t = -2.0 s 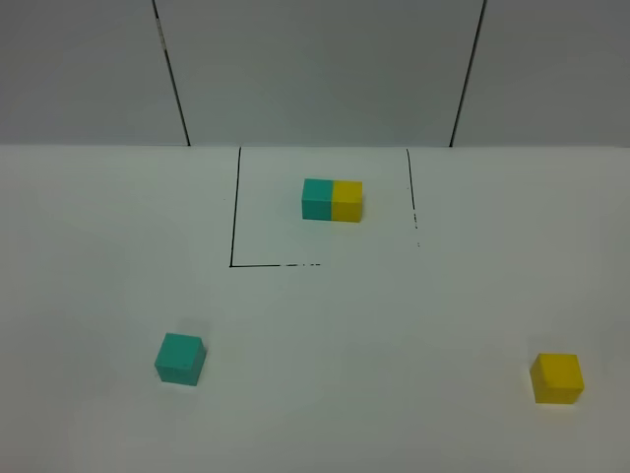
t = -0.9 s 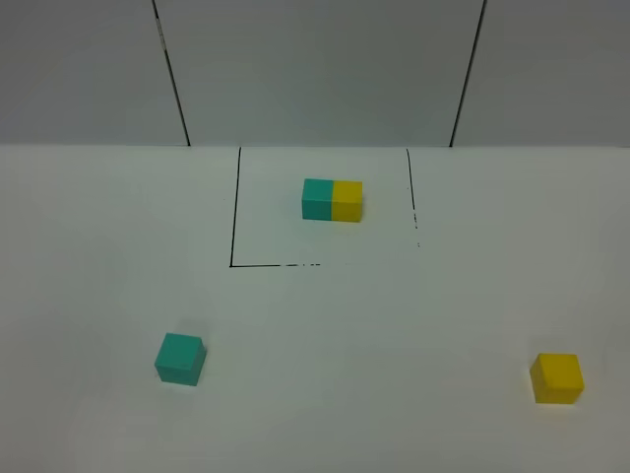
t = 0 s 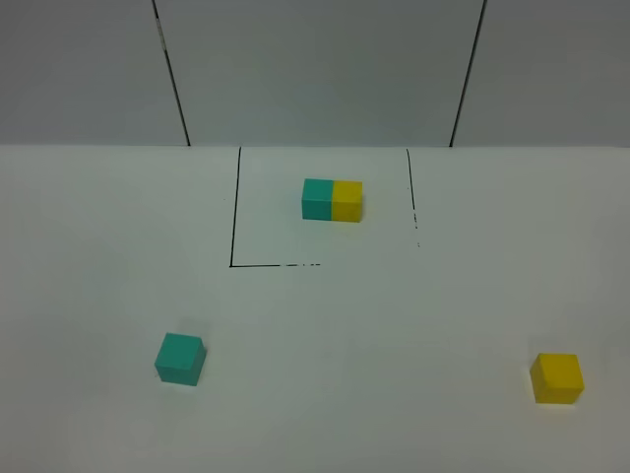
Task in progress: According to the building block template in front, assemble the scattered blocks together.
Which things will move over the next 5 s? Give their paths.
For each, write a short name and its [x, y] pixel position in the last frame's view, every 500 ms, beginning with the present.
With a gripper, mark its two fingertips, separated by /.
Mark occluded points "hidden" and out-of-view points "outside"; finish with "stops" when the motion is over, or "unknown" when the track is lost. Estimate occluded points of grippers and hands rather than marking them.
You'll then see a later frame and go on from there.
teal cube: [181, 359] [181, 359] [181, 359] [181, 359] [181, 359] [181, 359] [181, 359] [181, 359] [181, 359] [186, 350] [216, 302]
left gripper: outside outside outside outside outside [25, 339]/[87, 346] [128, 318]/[200, 337] [148, 336]/[219, 354] [138, 357]/[210, 373] [154, 359]/[211, 371] [193, 304]/[231, 321]

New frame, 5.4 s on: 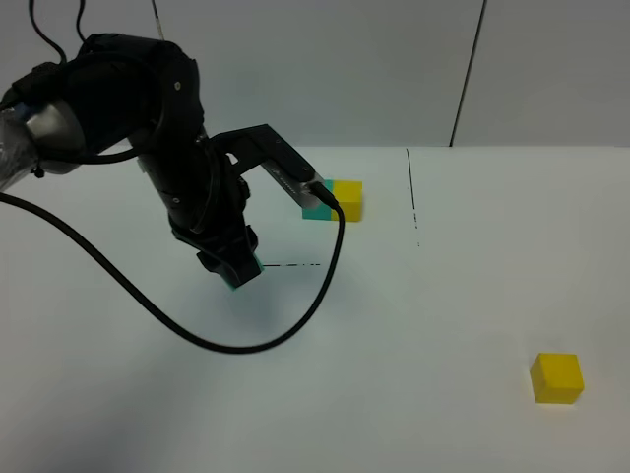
teal cube: [239, 264] [301, 287] [345, 307] [360, 323] [358, 324] [350, 327] stops
left gripper: [224, 261]/[247, 281] [288, 285]/[287, 317] [335, 304]/[324, 345] [358, 317]/[354, 360] [358, 318]/[360, 362] [350, 322]/[355, 368] [346, 304]/[356, 340] [341, 285]/[356, 312] [337, 266]/[356, 284] [75, 185]/[98, 203] outside

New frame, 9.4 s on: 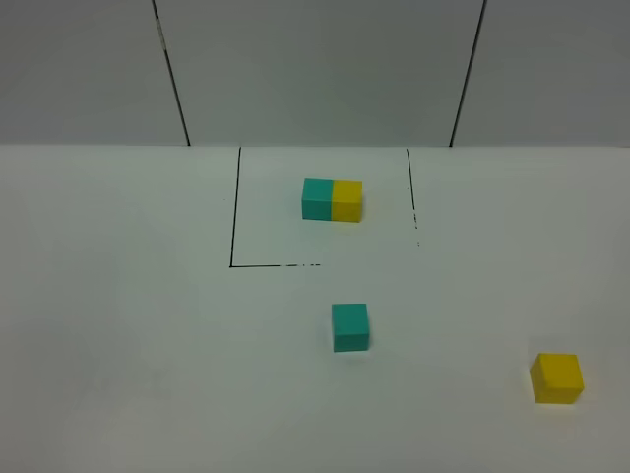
yellow cube: [557, 378] [557, 378] [557, 378] [557, 378] [557, 378] [557, 378] [557, 378] [557, 378] [557, 379] [554, 373] [524, 341]
right gripper: outside outside outside outside outside [611, 416]/[628, 412] [542, 369]/[628, 365] [523, 382]/[613, 379] [517, 392]/[596, 390] [534, 388]/[580, 383] [514, 358]/[550, 344]

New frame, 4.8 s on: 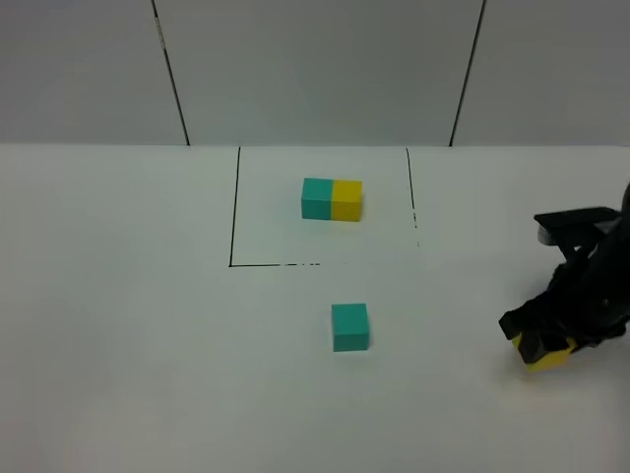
yellow cube: [543, 346] [483, 331] [423, 316] [393, 320] [387, 325] [382, 325] stops
right gripper: [528, 362]/[572, 350] [486, 351]/[504, 332] [444, 341]/[436, 315] [420, 345]/[402, 314] [411, 350]/[396, 318] [403, 350]/[393, 317] [390, 360]/[389, 310] [456, 289]/[472, 258] [505, 236]/[531, 223] outside outside

